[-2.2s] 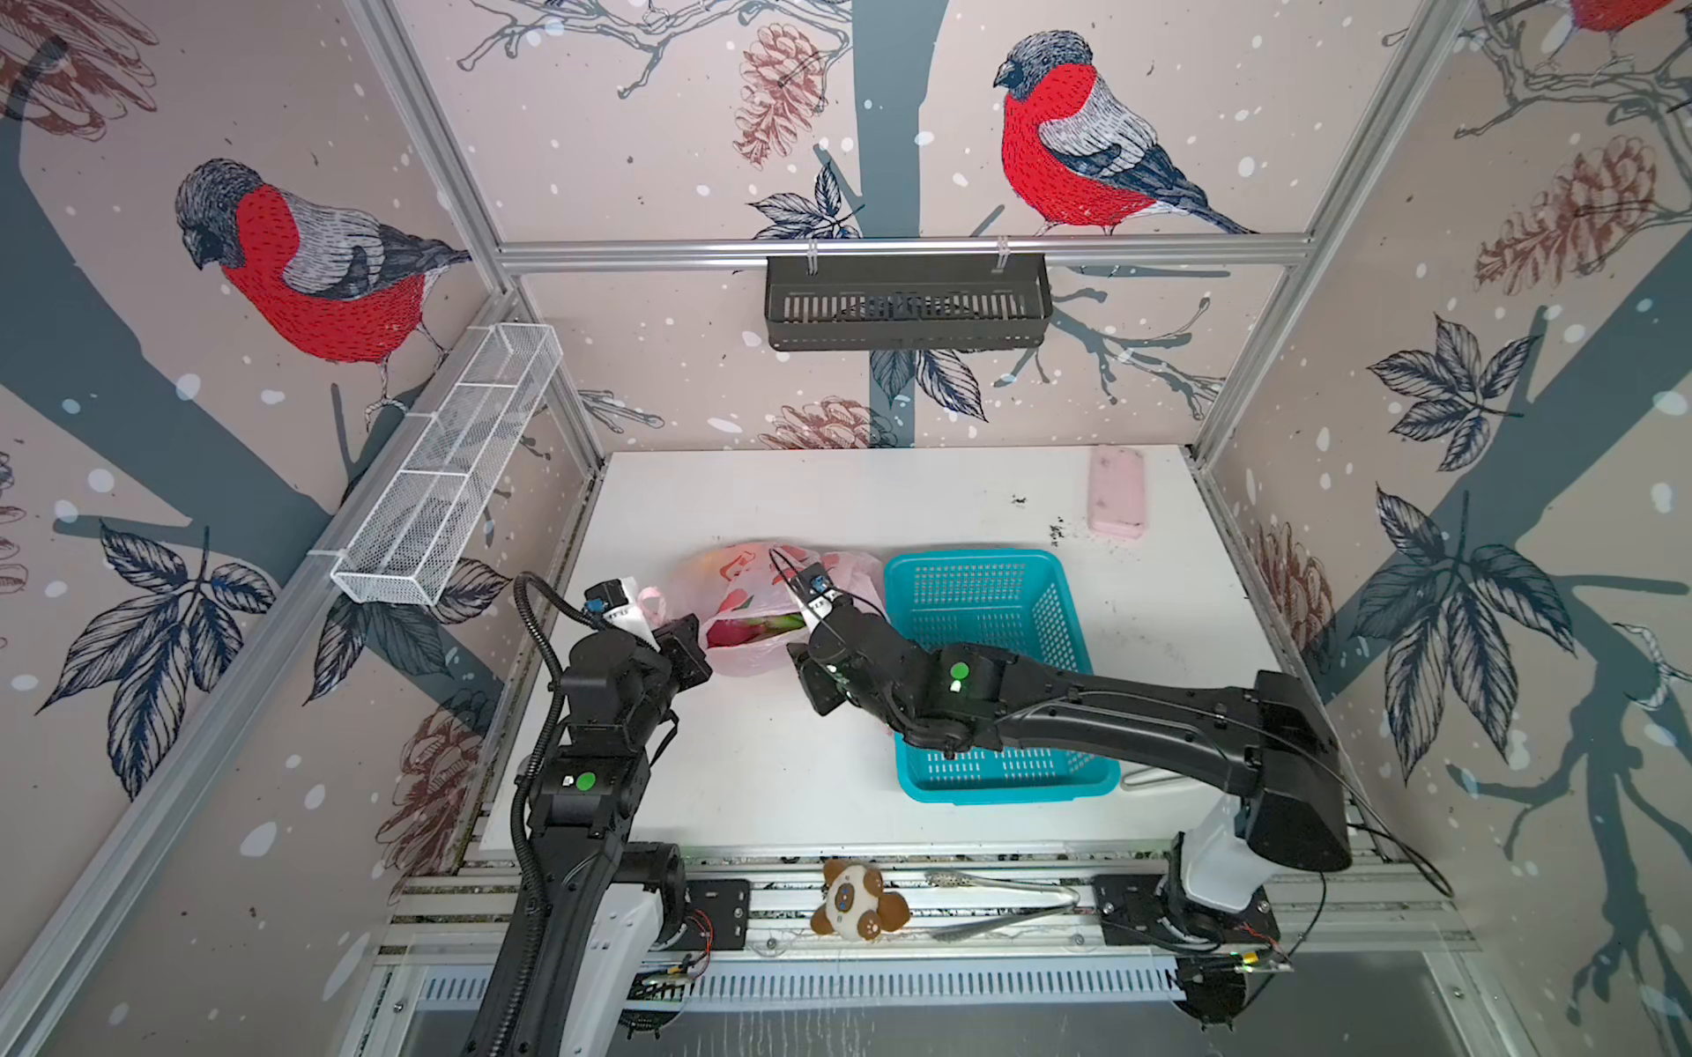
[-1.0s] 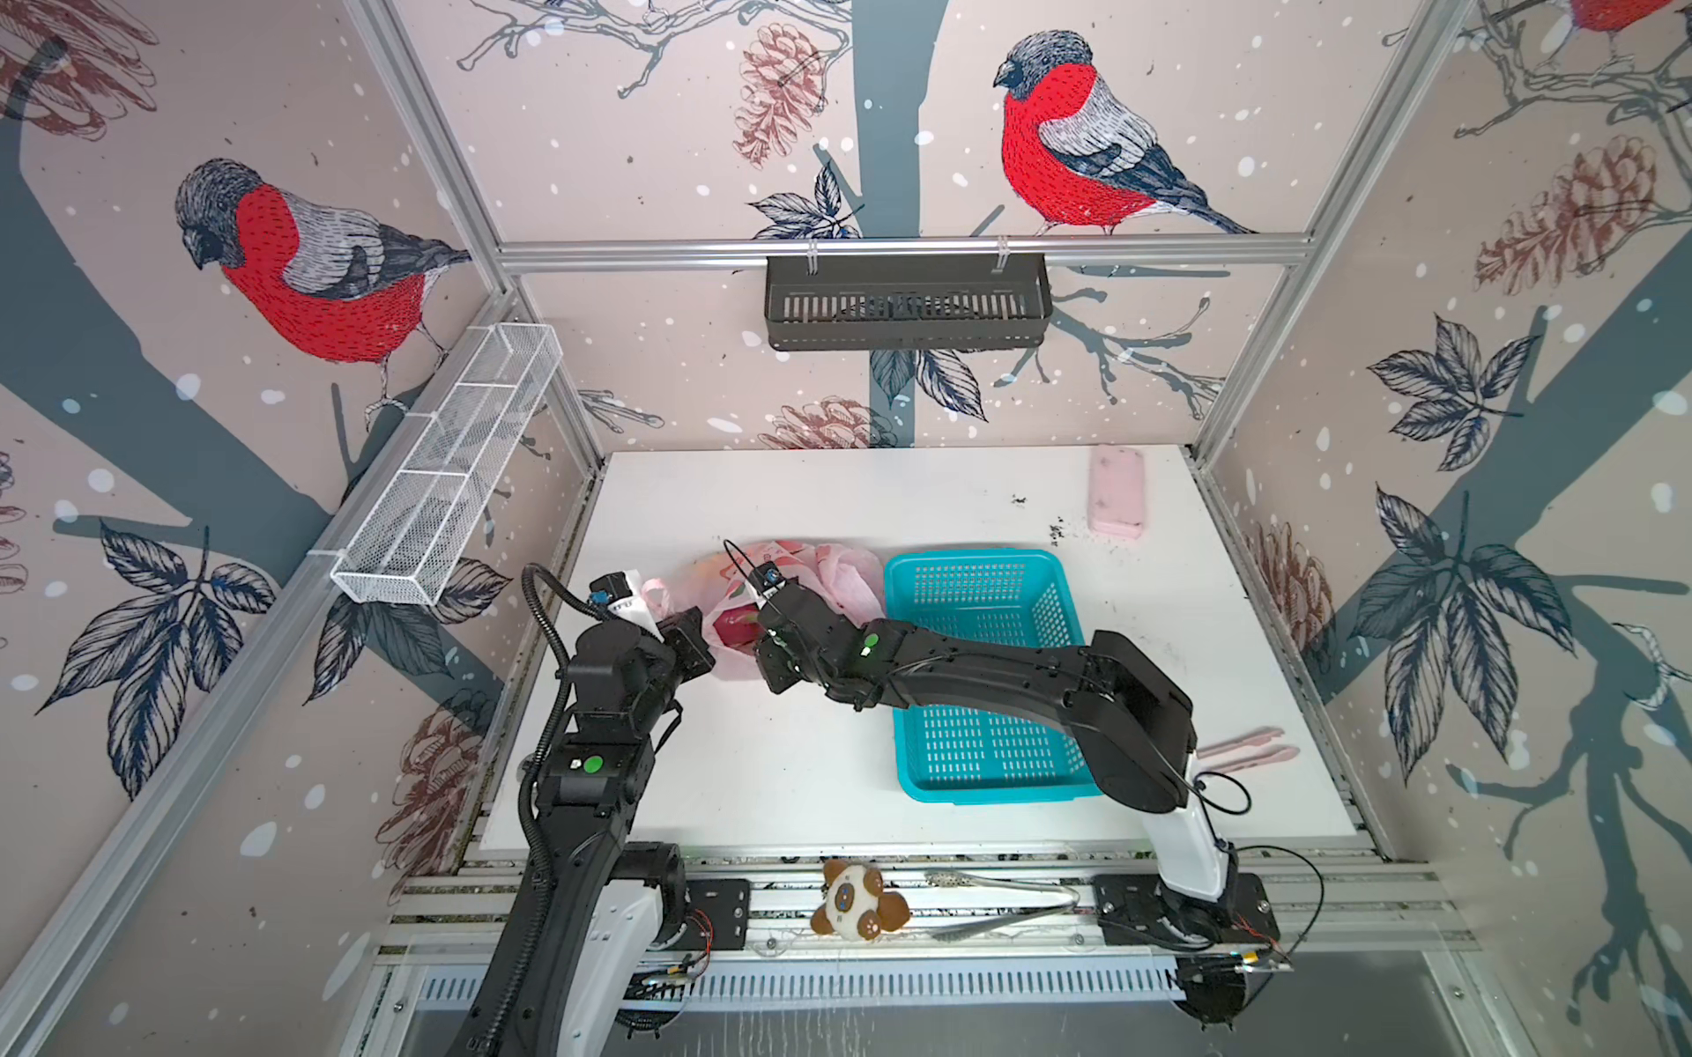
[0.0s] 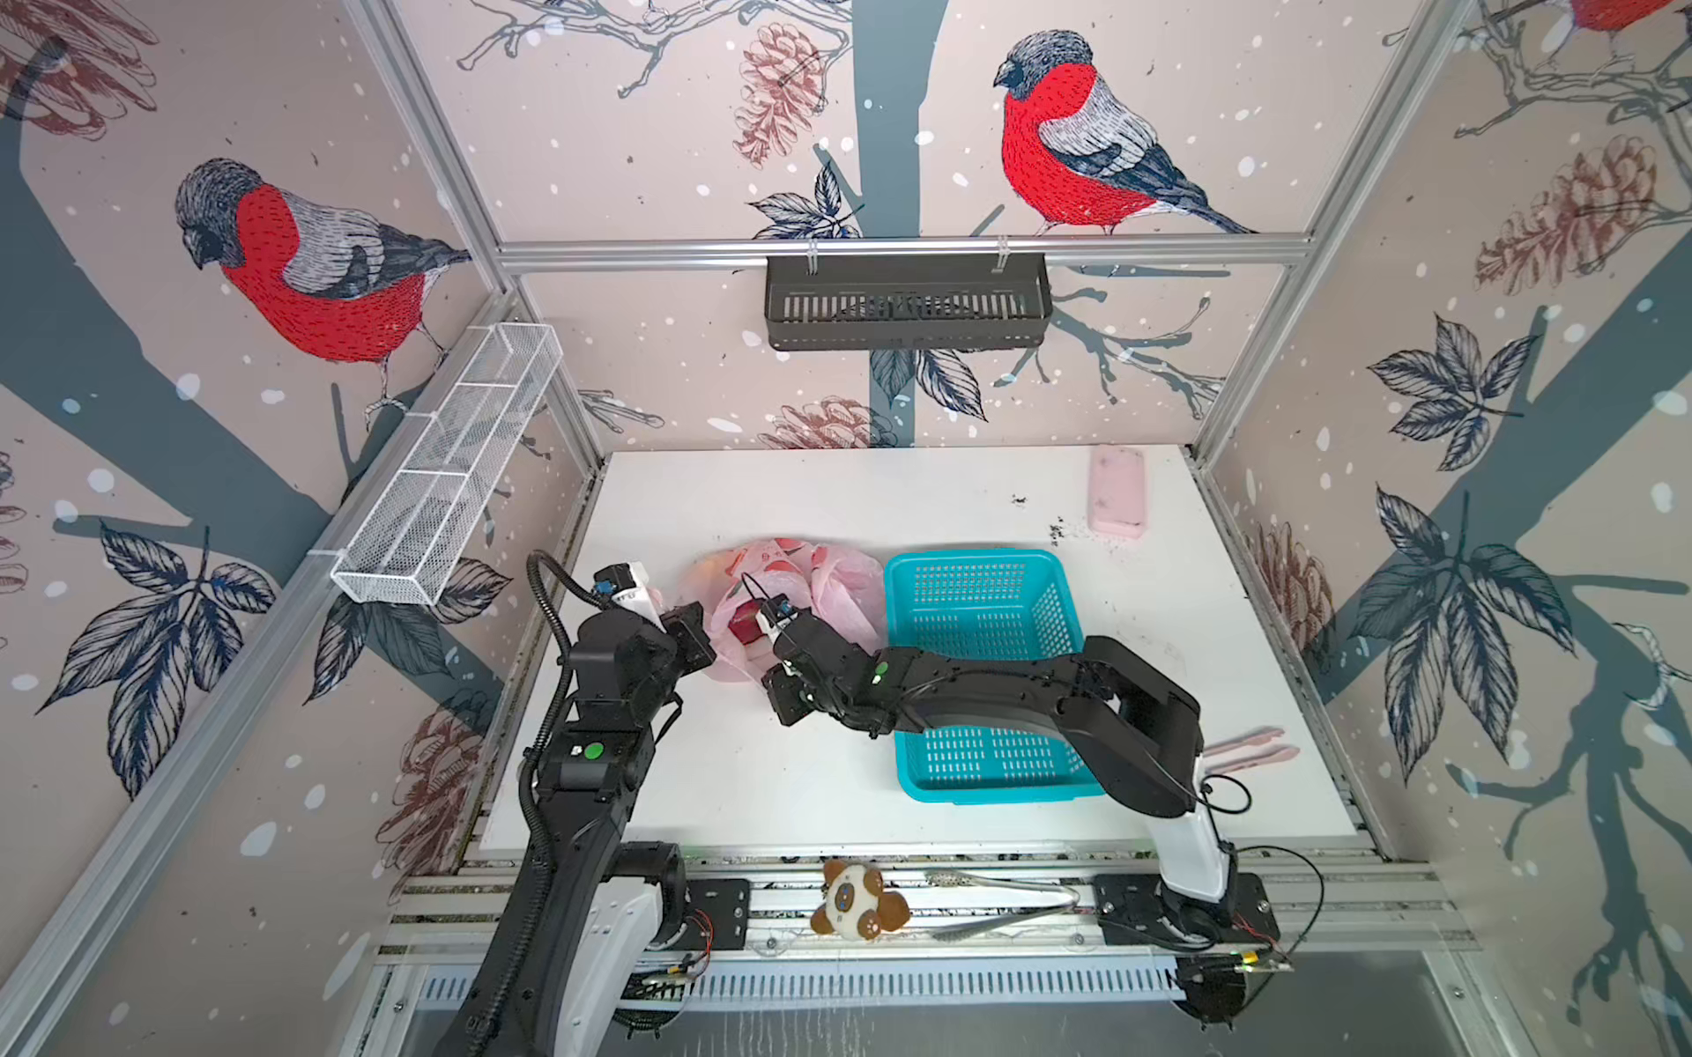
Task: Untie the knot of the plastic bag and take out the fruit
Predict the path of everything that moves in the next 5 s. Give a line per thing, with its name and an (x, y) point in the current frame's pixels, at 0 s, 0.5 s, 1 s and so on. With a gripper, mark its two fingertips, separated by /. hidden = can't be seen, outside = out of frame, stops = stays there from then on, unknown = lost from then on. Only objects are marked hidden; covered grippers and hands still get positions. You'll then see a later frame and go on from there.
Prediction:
robot's left gripper: (698, 605)/(698, 605) (699, 624)/(699, 624) (699, 638)/(699, 638) (693, 649)/(693, 649) (675, 641)/(675, 641) (678, 645)/(678, 645) (679, 644)/(679, 644) (683, 637)/(683, 637) (678, 638)/(678, 638) (664, 642)/(664, 642) (657, 637)/(657, 636)
robot's right gripper: (763, 684)/(779, 675) (760, 680)/(779, 668) (761, 657)/(785, 641) (767, 717)/(791, 702) (761, 644)/(786, 628) (765, 632)/(790, 607) (761, 637)/(788, 603) (759, 643)/(780, 614) (762, 652)/(770, 640) (752, 671)/(757, 663) (774, 674)/(779, 668)

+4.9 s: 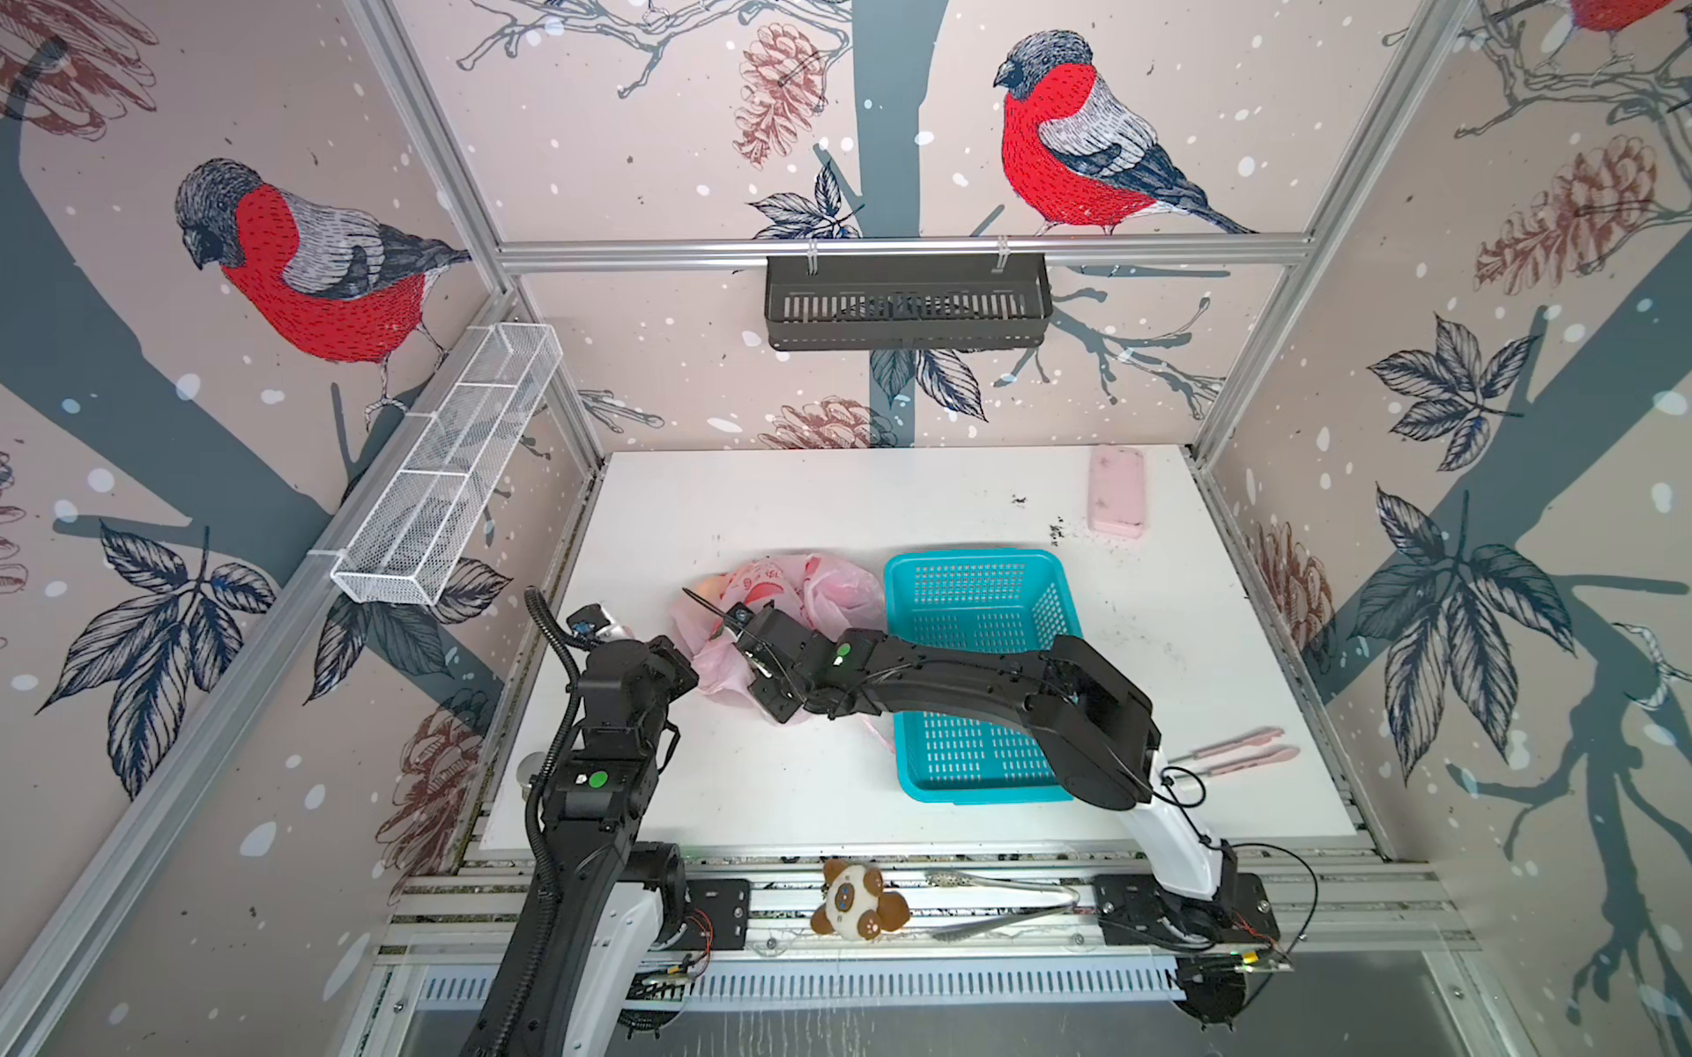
robot's left gripper: (659, 640)/(660, 639) (650, 642)/(650, 642) (647, 646)/(647, 646) (653, 650)/(653, 650) (663, 647)/(663, 647) (672, 644)/(672, 644) (677, 666)/(677, 666) (686, 683)/(686, 683) (686, 683)/(686, 683) (685, 682)/(685, 682) (683, 665)/(683, 665)
robot's right gripper: (766, 677)/(772, 671) (787, 670)/(793, 664) (804, 706)/(813, 698) (756, 692)/(789, 667) (730, 681)/(774, 652) (734, 672)/(782, 649) (730, 677)/(782, 652) (723, 679)/(777, 648) (727, 677)/(779, 648) (737, 667)/(775, 647) (738, 662)/(777, 641)

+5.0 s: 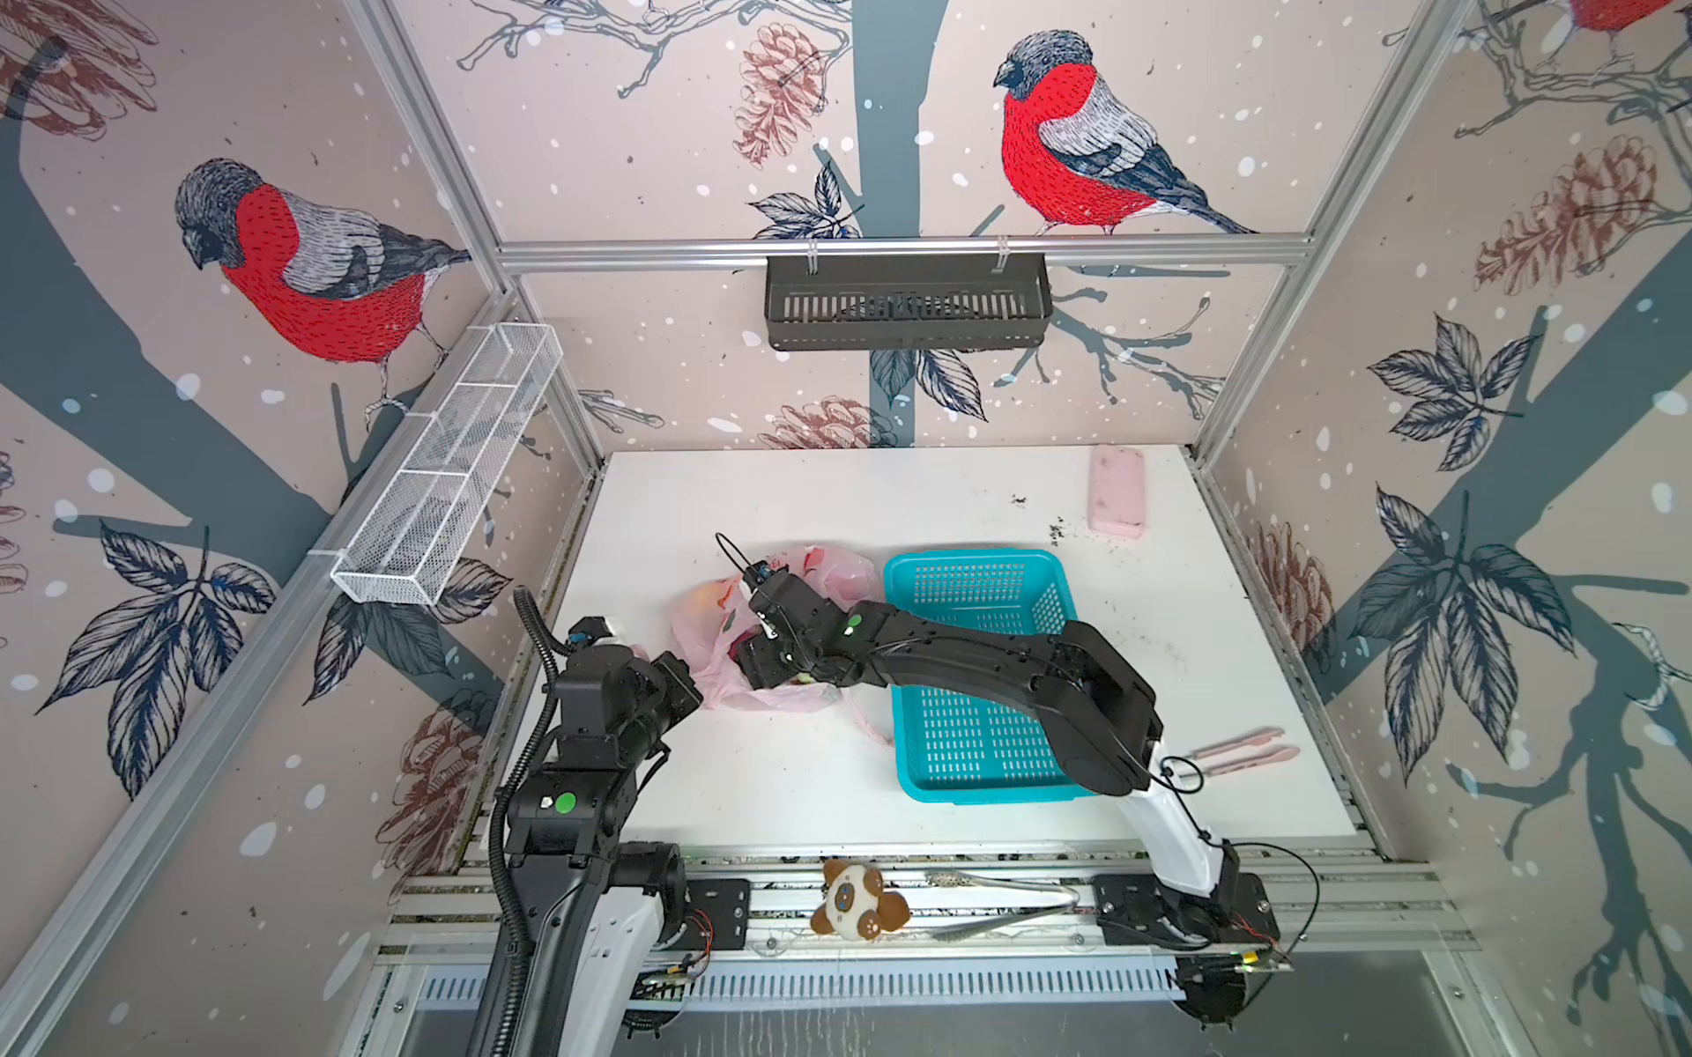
red dragon fruit: (759, 653) (764, 643) (770, 642) (759, 641) (749, 636) (742, 621) (740, 606) (725, 584) (706, 560) (719, 518) (848, 505)
robot's left gripper: (683, 665)/(683, 665) (680, 651)/(680, 651) (667, 640)/(667, 640) (666, 641)/(666, 641) (670, 613)/(671, 613) (664, 594)/(664, 593) (651, 584)/(652, 584) (650, 591)/(651, 591) (660, 600)/(661, 600) (672, 615)/(673, 615) (673, 614)/(674, 614)
robot's right gripper: (738, 662)/(777, 641) (750, 653)/(791, 632) (769, 640)/(811, 624) (765, 632)/(807, 614) (747, 649)/(787, 620) (742, 646)/(781, 612) (737, 633)/(777, 599) (724, 608)/(766, 576) (696, 583)/(741, 551) (709, 539)/(757, 512) (835, 522)/(885, 507)

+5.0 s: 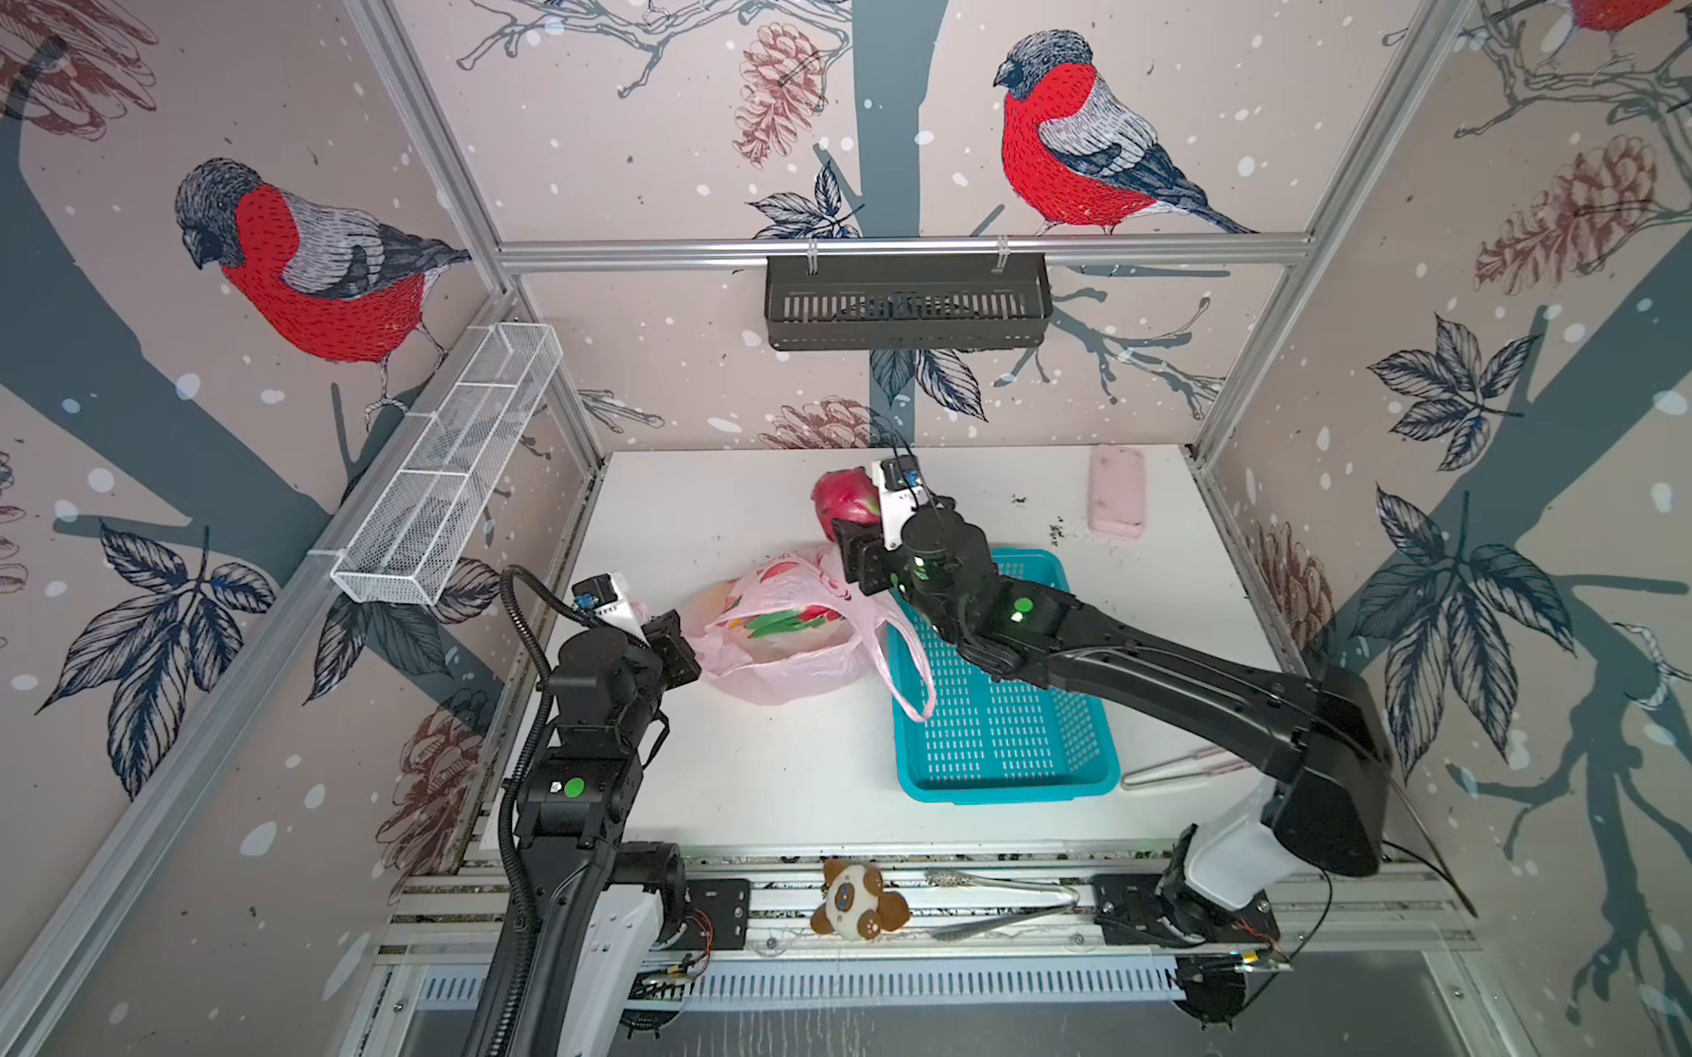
red dragon fruit: (849, 505) (932, 553) (945, 584) (938, 601) (936, 612) (936, 618) stops
robot's right gripper: (835, 522)/(885, 507) (930, 567)/(980, 565) (933, 587)/(979, 595) (926, 600)/(968, 610) (921, 610)/(963, 621) (918, 619)/(959, 630) (913, 617)/(963, 632) (912, 612)/(969, 629) (929, 598)/(989, 617) (824, 603)/(878, 591) (760, 668)/(790, 653)

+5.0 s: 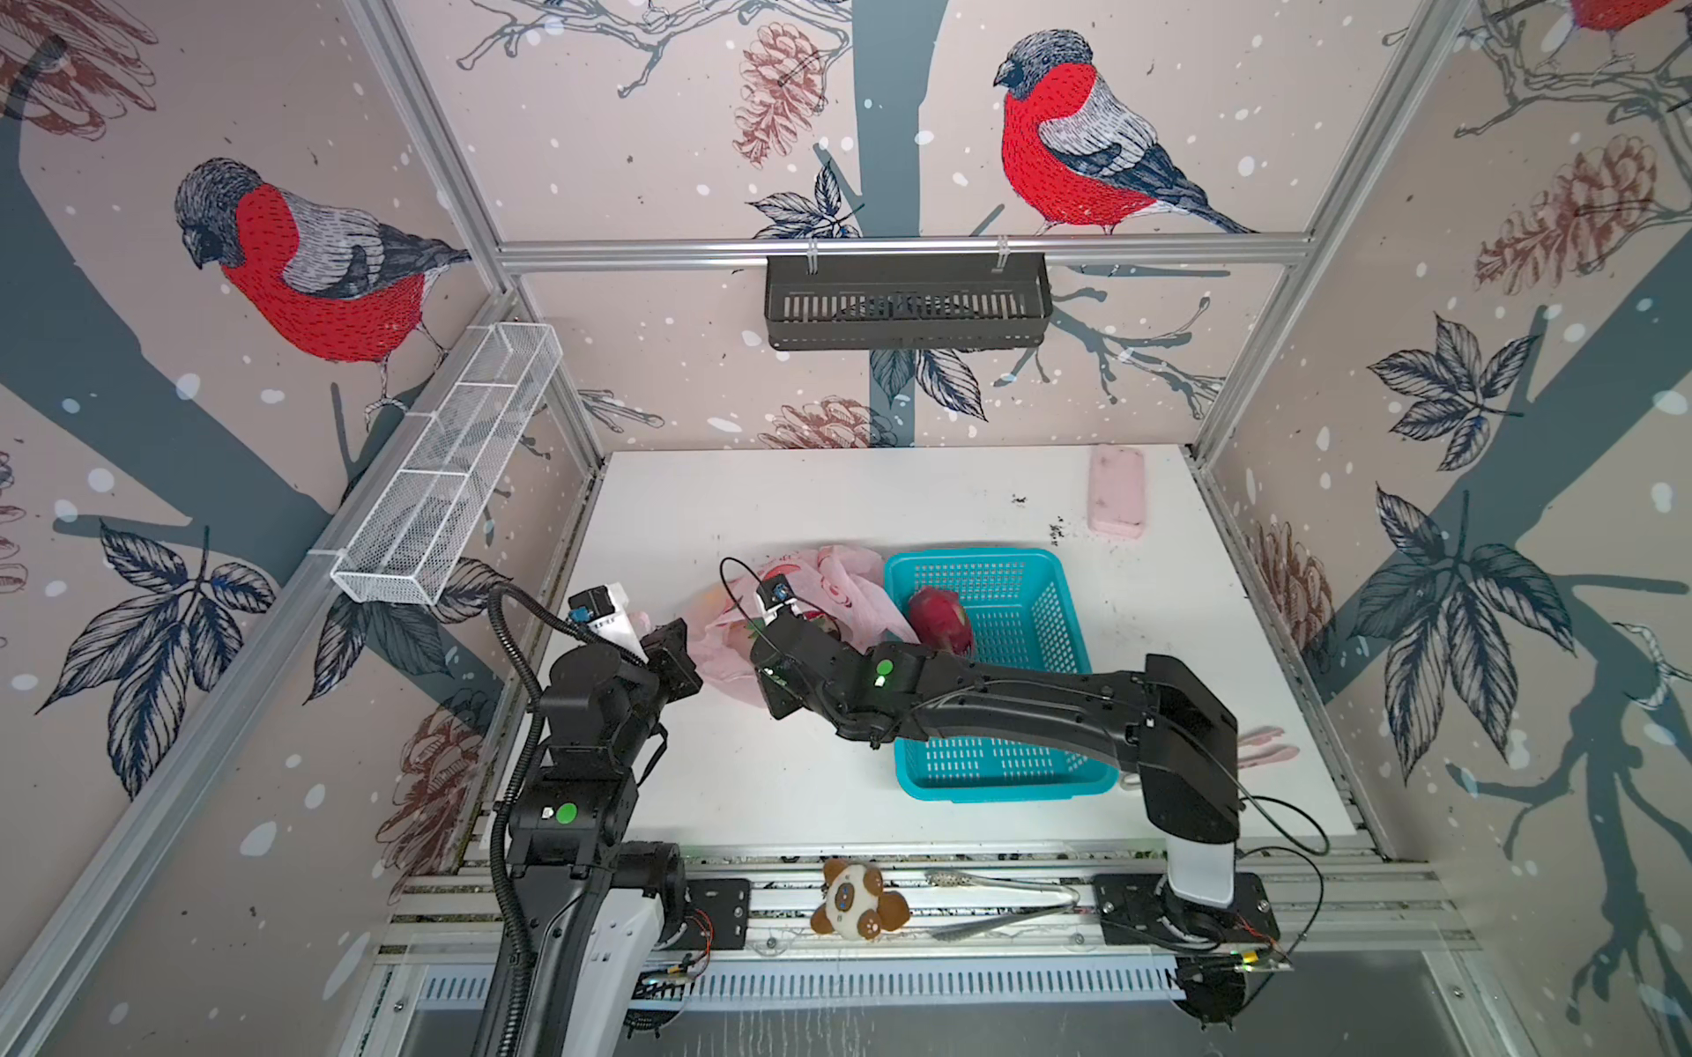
long green fruit: (775, 624) hidden (780, 634) (778, 636) hidden hidden (785, 639) (785, 641) (787, 646) (790, 658) (795, 669)
robot's left gripper: (681, 623)/(681, 623) (677, 632)/(677, 632) (687, 647)/(687, 647) (701, 664)/(701, 664) (703, 655)/(703, 655) (711, 653)/(711, 653) stops
robot's right gripper: (758, 663)/(789, 648) (778, 710)/(805, 698) (787, 643)/(819, 640) (777, 614)/(812, 617) (753, 629)/(785, 640) (758, 614)/(785, 631) (766, 605)/(789, 626) (775, 608)/(790, 623) (778, 614)/(788, 624) (778, 627)/(789, 635) (770, 641)/(782, 649)

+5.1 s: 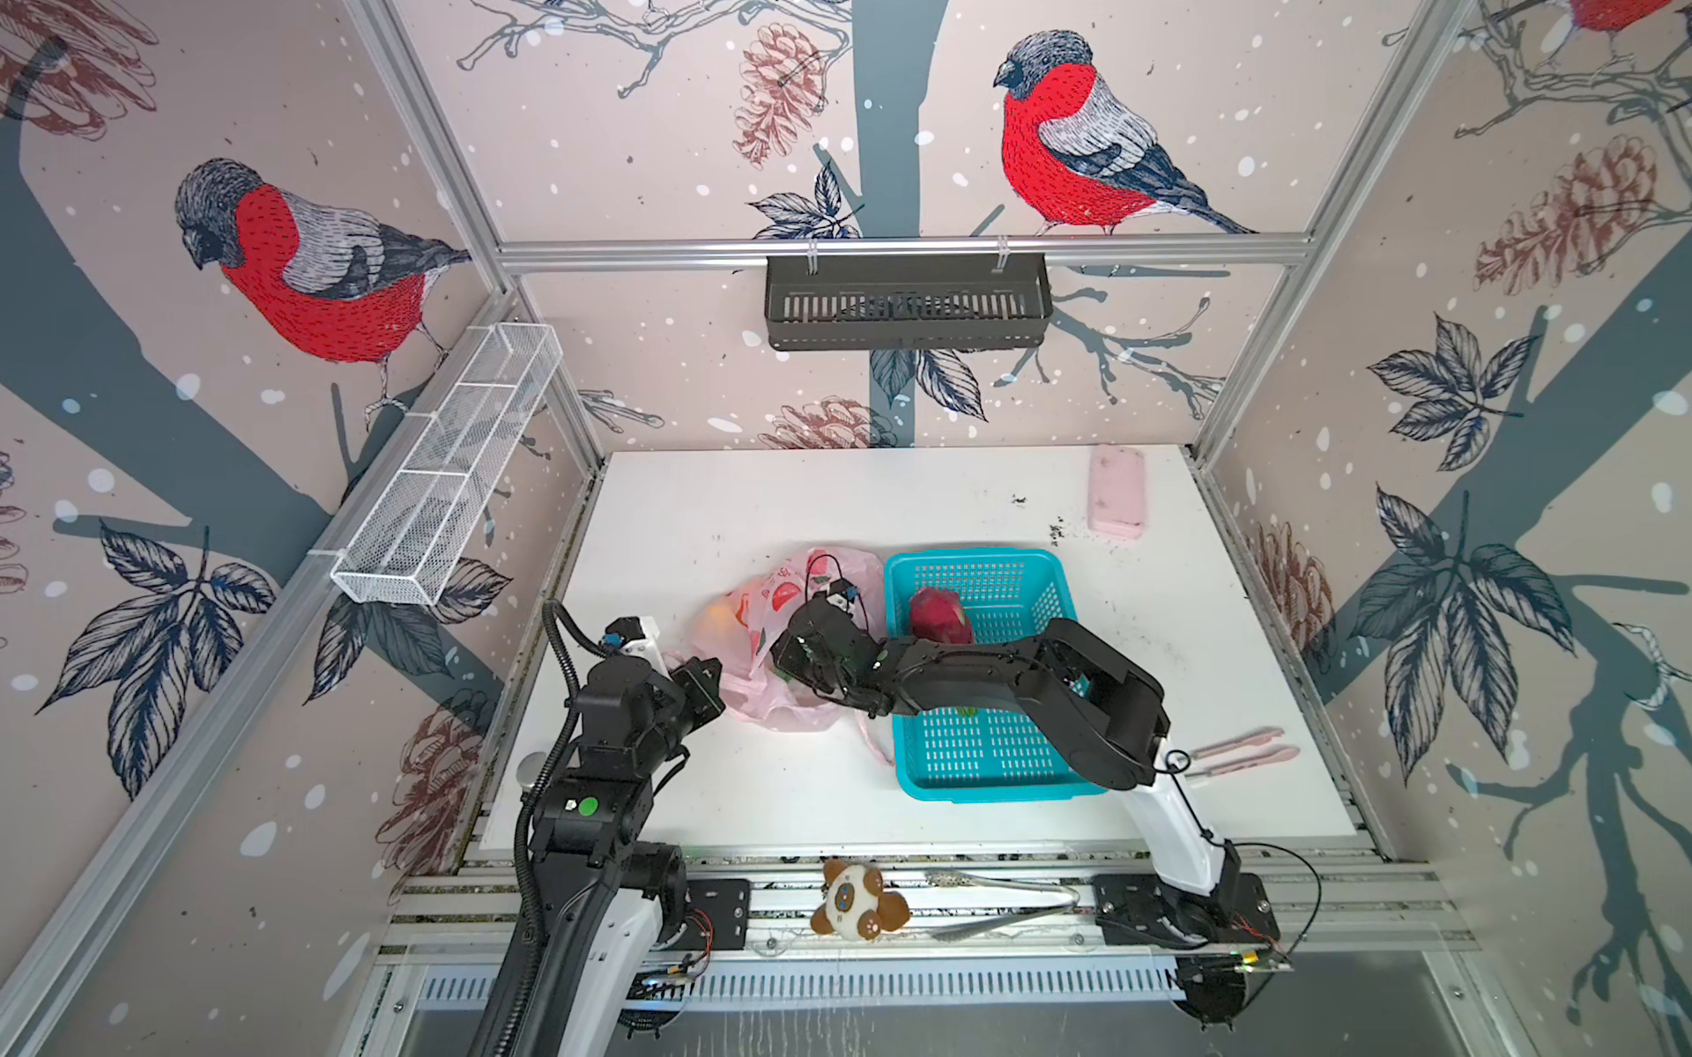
long green fruit: (796, 671) (800, 687) (803, 702) hidden hidden hidden hidden (800, 705) stops
robot's left gripper: (718, 663)/(718, 663) (711, 660)/(711, 660) (705, 657)/(705, 657) (698, 654)/(698, 654) (696, 652)/(696, 652) (695, 650)/(695, 650) (702, 649)/(702, 649) (717, 636)/(717, 636) stops
robot's right gripper: (771, 644)/(783, 651) (765, 661)/(777, 667) (771, 681)/(785, 685) (772, 703)/(786, 704) (773, 705)/(802, 705) (770, 702)/(815, 701) (782, 696)/(838, 696) (769, 656)/(825, 662) (776, 644)/(834, 649) (784, 634)/(842, 640) (788, 632)/(834, 637)

